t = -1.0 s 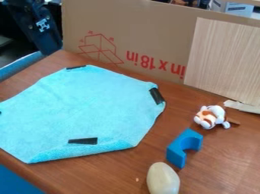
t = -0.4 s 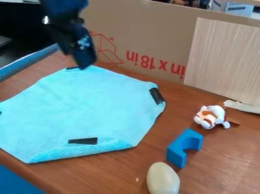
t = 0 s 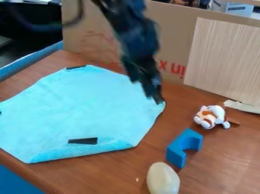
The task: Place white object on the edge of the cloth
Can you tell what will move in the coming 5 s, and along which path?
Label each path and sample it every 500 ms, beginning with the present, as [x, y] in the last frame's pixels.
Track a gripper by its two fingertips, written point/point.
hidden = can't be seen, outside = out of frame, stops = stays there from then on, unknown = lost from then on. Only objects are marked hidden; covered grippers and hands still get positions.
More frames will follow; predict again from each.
white and brown plush toy: [212, 117] [212, 117] [212, 117] [212, 117] [198, 115] [194, 99] [168, 72] [120, 63] [103, 68] [109, 75] [103, 75]
black robot gripper: [152, 98]/[134, 81] [204, 108]/[184, 92] [226, 109]/[205, 94] [225, 118]/[205, 101] [206, 124]/[191, 111] [202, 109]/[188, 95] [176, 81]/[162, 69] [128, 70]/[113, 59] [110, 76]/[96, 65] [116, 83]/[102, 72] [110, 83]/[97, 73]

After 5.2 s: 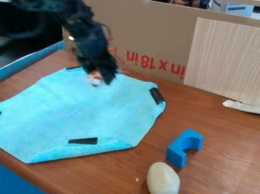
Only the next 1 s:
white and brown plush toy: [101, 76] [47, 88] [15, 100]
black robot gripper: [108, 83]/[95, 73] [54, 97]/[41, 86] [21, 111]/[9, 98]

